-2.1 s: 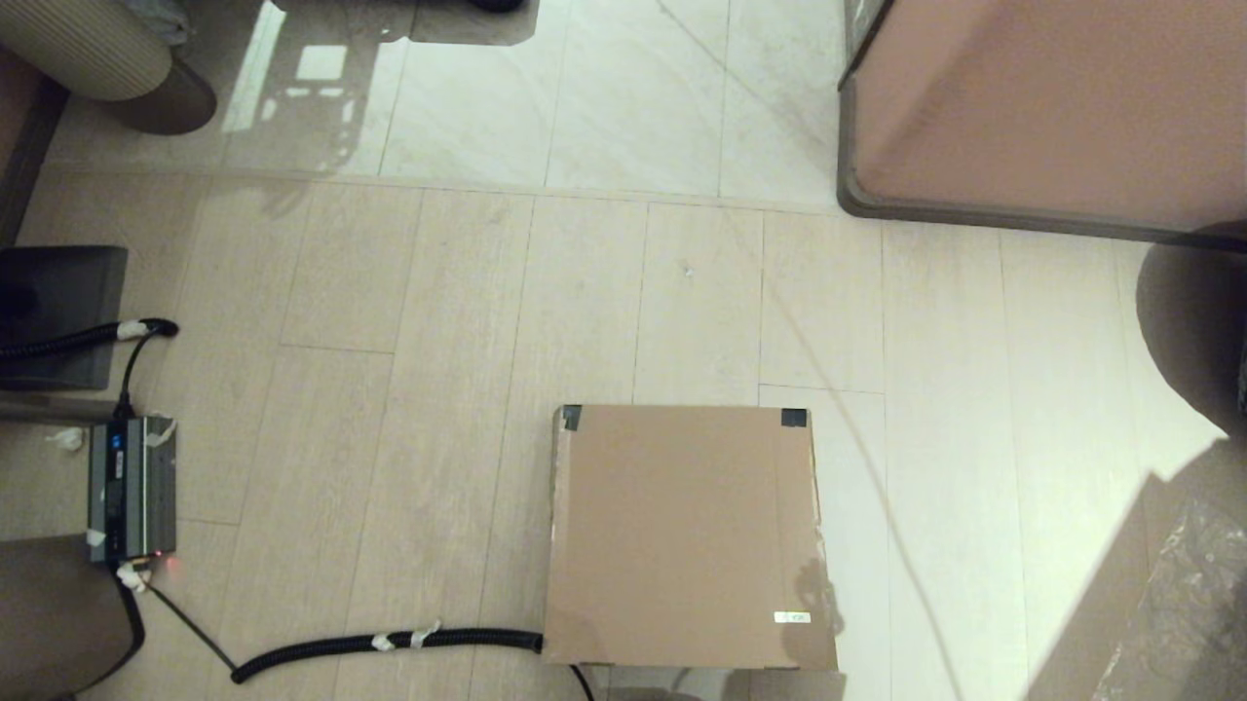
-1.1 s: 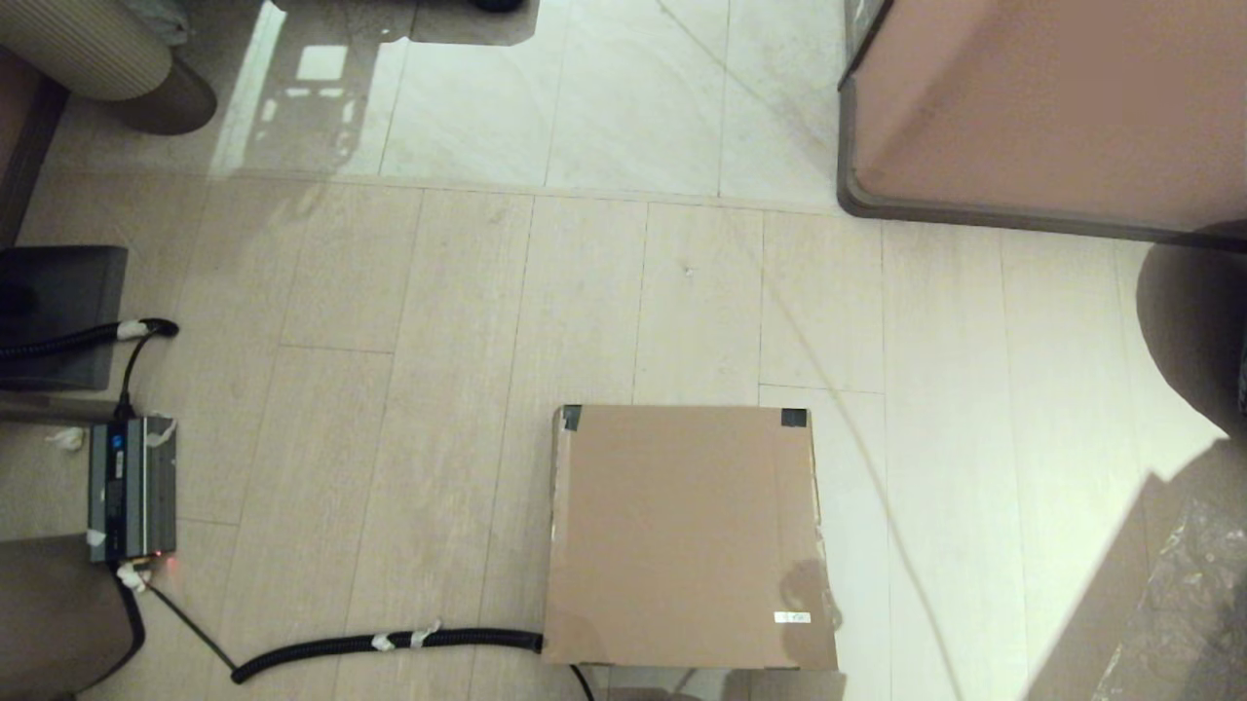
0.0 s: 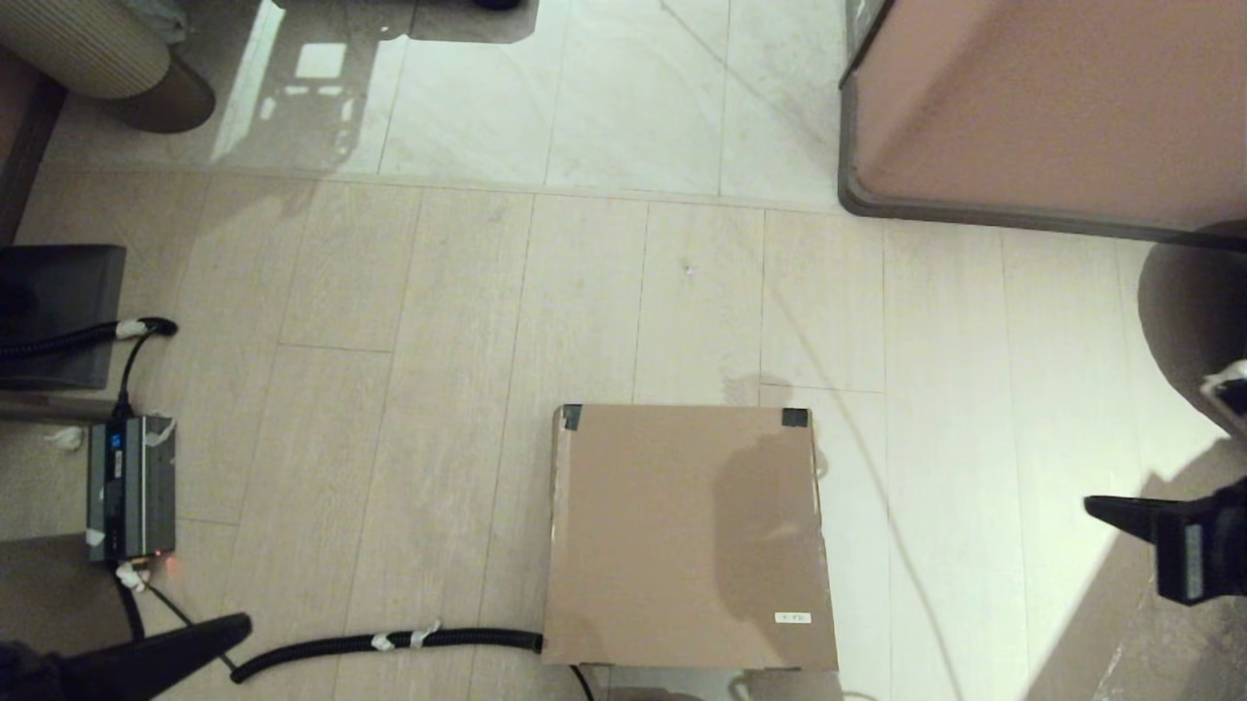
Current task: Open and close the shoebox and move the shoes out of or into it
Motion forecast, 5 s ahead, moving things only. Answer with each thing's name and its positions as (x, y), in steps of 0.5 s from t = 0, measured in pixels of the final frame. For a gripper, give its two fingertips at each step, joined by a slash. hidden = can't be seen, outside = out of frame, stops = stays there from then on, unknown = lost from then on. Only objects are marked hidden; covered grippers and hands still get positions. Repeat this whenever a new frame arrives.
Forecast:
robot's left gripper: (237, 575)/(239, 575) (430, 566)/(433, 566) (466, 543)/(468, 542) (505, 540)/(507, 540) (540, 523)/(542, 523) (559, 528)/(562, 528) (562, 529)/(564, 529) (549, 523)/(551, 522) (516, 496)/(518, 495) (452, 497)/(455, 496) (418, 511)/(421, 510)
robot's right gripper: (1087, 495)/(1091, 495) (908, 551)/(910, 550) (859, 538)/(861, 537) (850, 539)/(853, 539) (831, 539)/(833, 538) (817, 551)/(819, 551) (810, 575)/(812, 575) (820, 615)/(822, 616) (831, 624)/(833, 624) (824, 599)/(825, 600) (830, 558)/(831, 560)

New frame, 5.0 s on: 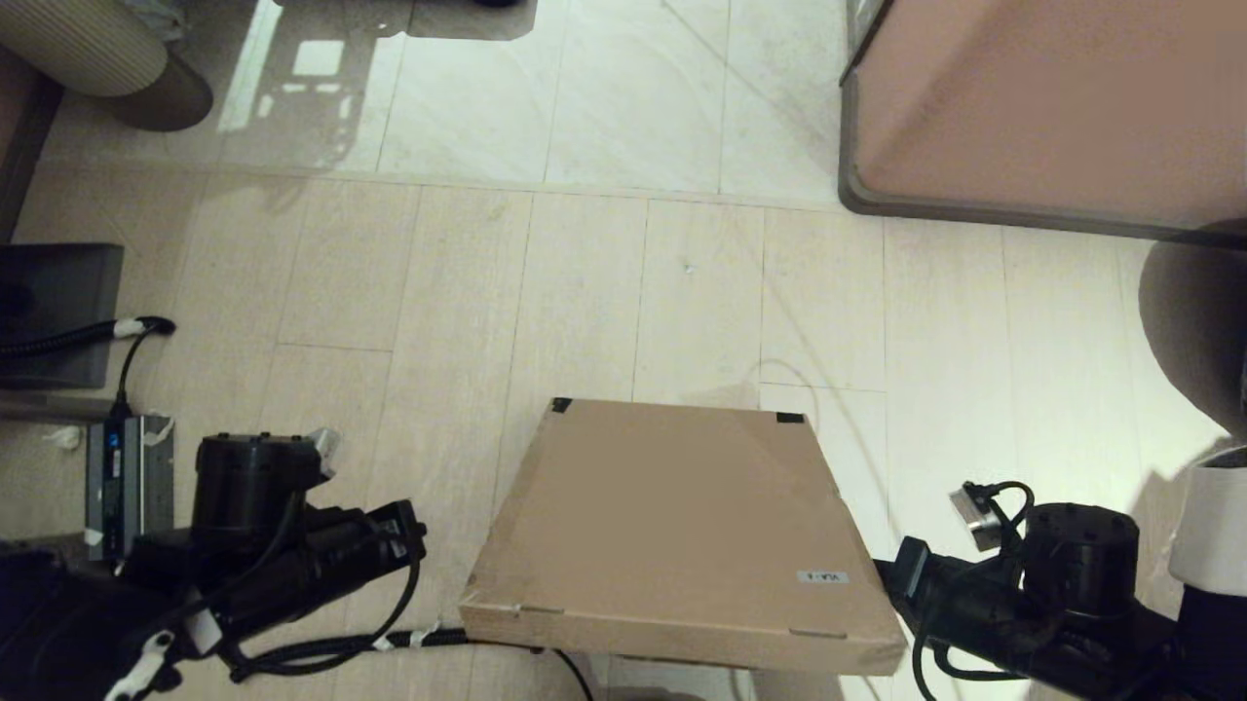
brown cardboard shoebox: (680, 537) (676, 523) (674, 500) (669, 447) (661, 401) (661, 428) stops
robot's left gripper: (418, 511)/(421, 510) (378, 513)/(380, 512) (362, 522)/(365, 521) (353, 527)/(356, 526) (334, 549)/(337, 547) (294, 610)/(297, 608) (261, 627)/(264, 625) (262, 554)/(265, 553) (286, 470)/(289, 469) (311, 430)/(314, 429) (368, 386)/(371, 385)
robot's right gripper: (830, 558)/(831, 560) (827, 517)/(828, 519) (822, 445)/(822, 447) (812, 368)/(812, 370) (835, 324)/(835, 326) (779, 472)/(781, 472) (732, 535)/(735, 534) (689, 549)/(717, 537) (653, 593)/(712, 561) (613, 567)/(680, 534) (622, 562)/(690, 529)

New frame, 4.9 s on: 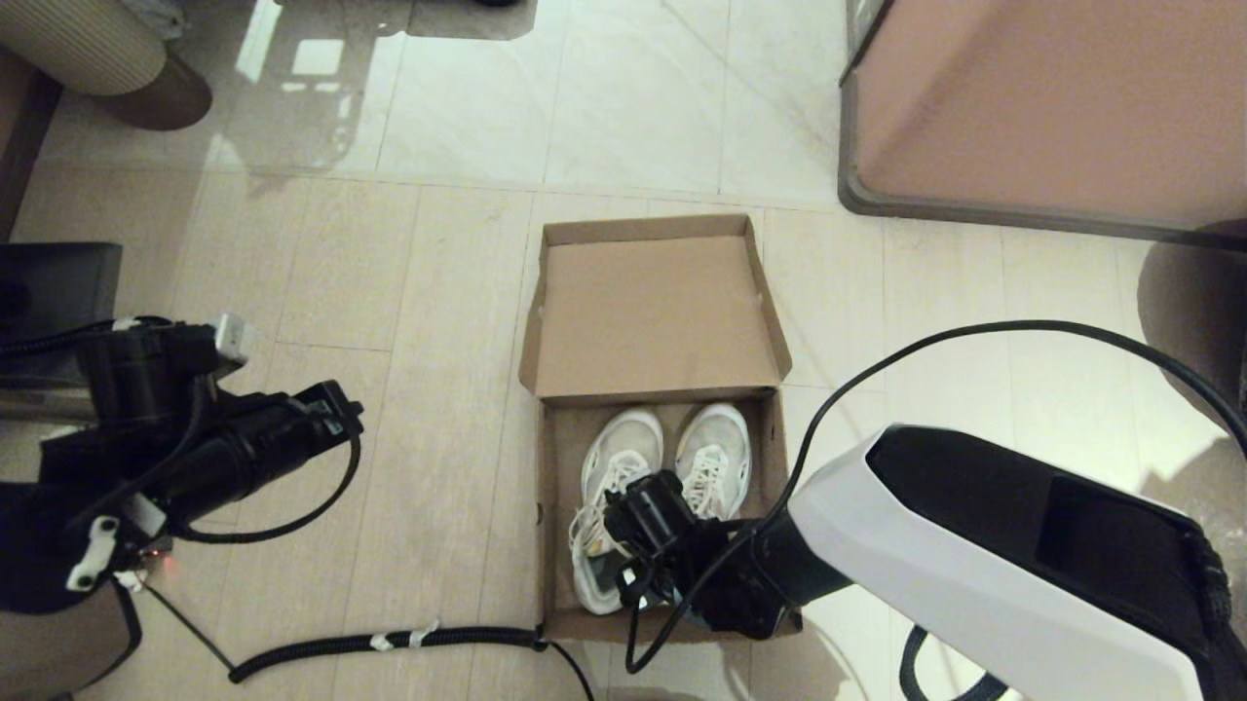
white sneaker: (616, 510) (616, 510) (616, 510) (622, 517) (627, 524) (625, 527) (679, 482) (783, 399) (886, 317) (906, 311) (864, 348)
white sneaker: (701, 502) (701, 502) (700, 502) (697, 510) (701, 516) (720, 515) (781, 485) (874, 435) (967, 385) (981, 375) (925, 404)
robot's left gripper: (352, 391)/(355, 390) (378, 384)/(381, 382) (377, 387)/(380, 386) (371, 395)/(374, 394) (363, 398)/(366, 397) (342, 412)/(345, 411) (315, 440)/(318, 439) (292, 443)/(295, 442) (291, 445)/(294, 443) (286, 450)/(288, 449) (285, 456)/(288, 454)
robot's right gripper: (621, 567)/(689, 533) (615, 544)/(681, 514) (618, 546)/(682, 516) (638, 538)/(665, 525) (659, 541)/(671, 536) (677, 538)/(691, 531) (677, 489)/(694, 484) (808, 367)/(826, 370) (924, 332)/(941, 340) (983, 323)/(999, 331) (981, 326)/(1025, 346)

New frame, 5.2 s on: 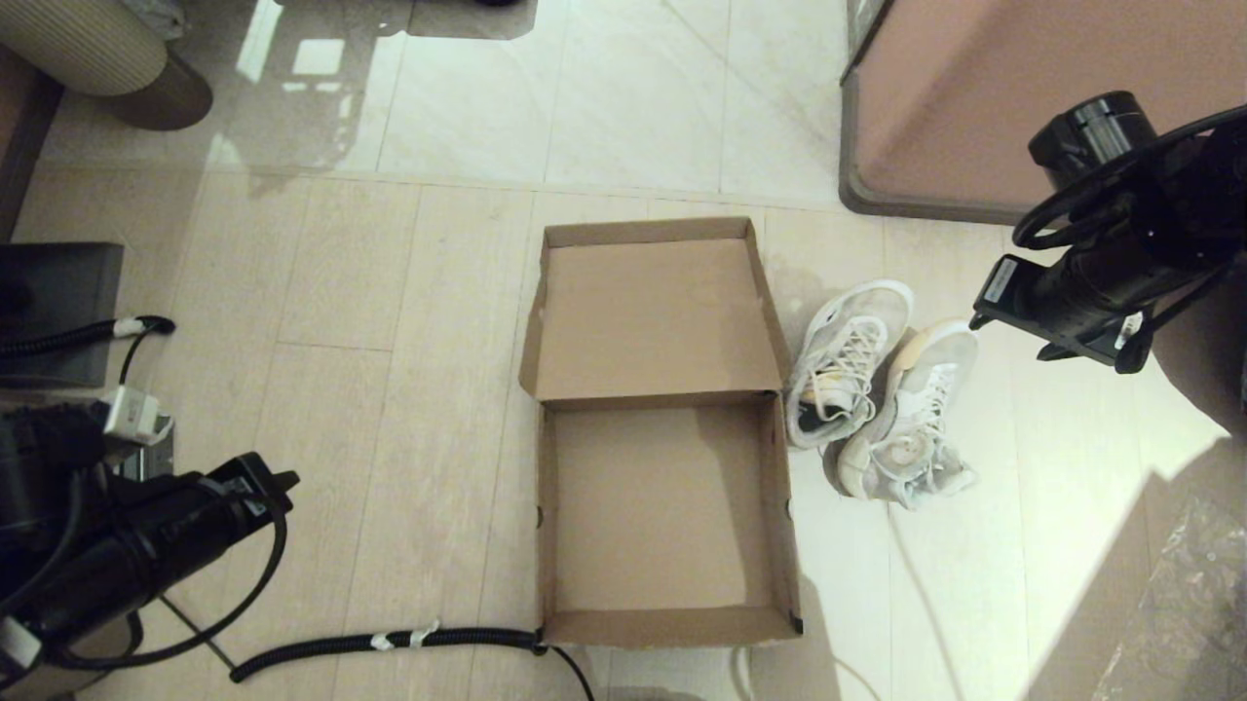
white sneaker: (848, 362) (830, 374) (830, 374) (830, 374) (829, 374) (829, 354) (834, 312) (837, 315) stops
robot's left gripper: (285, 460)/(288, 458) (283, 468)/(286, 467) (277, 478)/(280, 476) (260, 476)/(263, 474) (263, 473)/(266, 471) (271, 463)/(274, 461) (279, 457)/(281, 456) (272, 458)/(275, 457) (255, 477)/(258, 475) stops
robot's right gripper: (972, 320)/(1035, 348) (962, 325)/(1053, 366) (912, 398)/(1010, 441) (864, 442)/(960, 468) (828, 468)/(918, 481) (820, 412)/(899, 417) (862, 374)/(943, 383) (873, 373)/(960, 382) (876, 382)/(965, 397) (826, 338)/(901, 351) (812, 337)/(880, 341)

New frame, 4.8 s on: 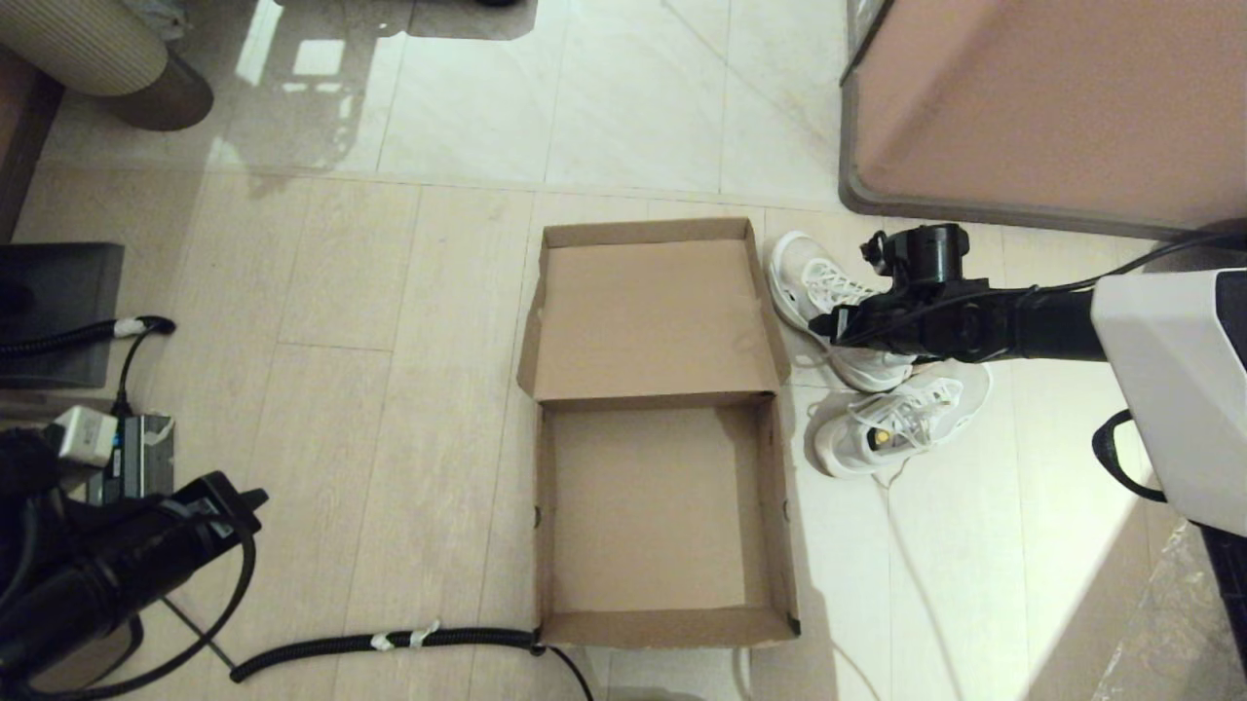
white sneaker: (838, 313) (849, 337) (873, 360) (884, 358) (885, 358) (885, 358) (885, 358) (875, 357) (862, 352) (857, 343) (857, 343)
white sneaker: (898, 417) (907, 438) (926, 469) (931, 477) (933, 479) (933, 479) (933, 479) (923, 475) (906, 469) (898, 460) (898, 460)
robot's left gripper: (252, 477)/(255, 475) (258, 471)/(261, 469) (255, 479)/(258, 478) (245, 497)/(248, 495) (241, 500)/(244, 498) (248, 499)/(251, 497) (251, 498)/(254, 496) (251, 499)/(254, 497) (252, 500)/(255, 498) stops
robot's right gripper: (813, 319)/(884, 326) (827, 371)/(897, 377) (877, 401)/(955, 411) (923, 429)/(1008, 433) (925, 421)/(1009, 417) (939, 435)/(1027, 428) (933, 445)/(1020, 429) (903, 427)/(981, 405) (882, 420)/(957, 397) (879, 416)/(956, 387) (887, 424)/(966, 393)

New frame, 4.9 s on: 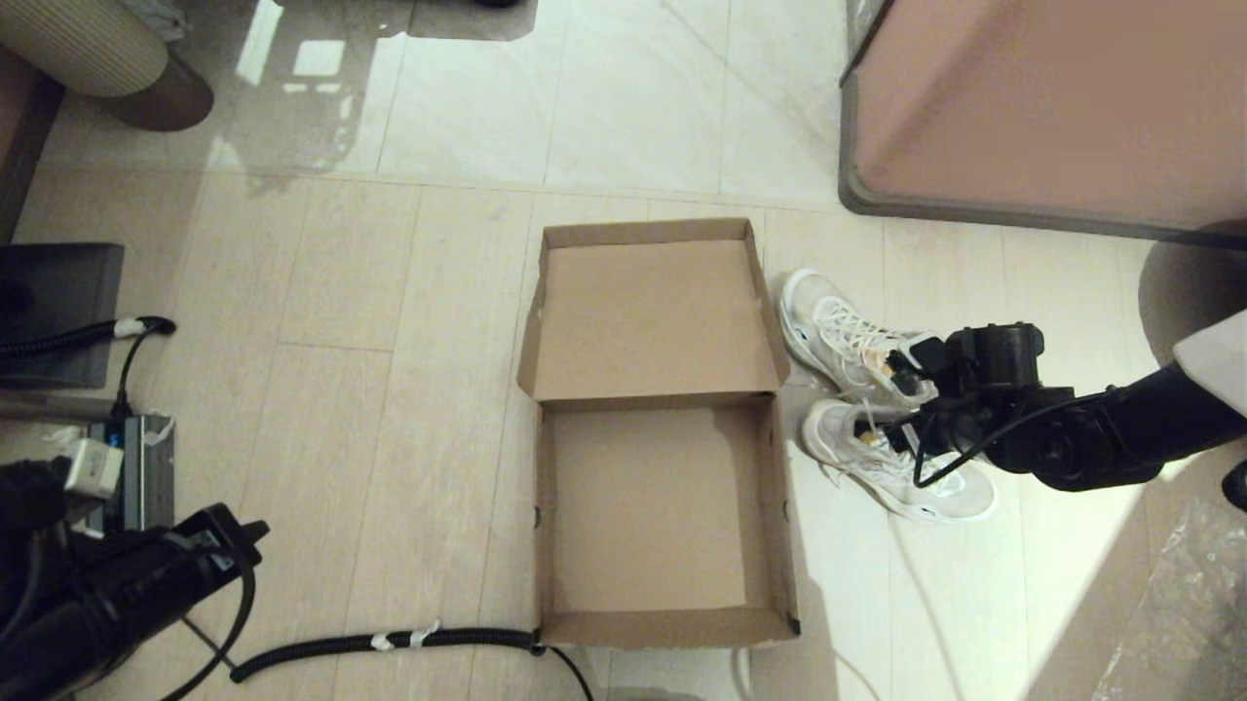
white sneaker: (857, 343) (857, 343) (857, 343) (852, 342) (859, 339) (925, 344) (970, 310) (846, 354) (722, 399) (659, 407) (631, 391)
white sneaker: (898, 460) (898, 460) (894, 461) (879, 456) (881, 458) (866, 432) (906, 425) (810, 485) (714, 545) (656, 540) (622, 493)
robot's left gripper: (254, 508)/(257, 507) (248, 521)/(251, 519) (247, 521)/(250, 519) (246, 519)/(249, 518) (248, 519)/(251, 517) (243, 517)/(247, 515) (239, 526)/(242, 524) (221, 532)/(224, 530) (208, 514)/(211, 512) (201, 512)/(204, 510) (199, 530)/(203, 528)
robot's right gripper: (889, 426)/(968, 396) (863, 423)/(938, 391) (847, 421)/(918, 389) (849, 400)/(886, 385) (864, 393)/(887, 384) (910, 380)/(929, 372) (956, 365)/(978, 355) (857, 421)/(876, 404) (737, 486)/(752, 467) (668, 481)/(682, 464) (632, 472)/(662, 436)

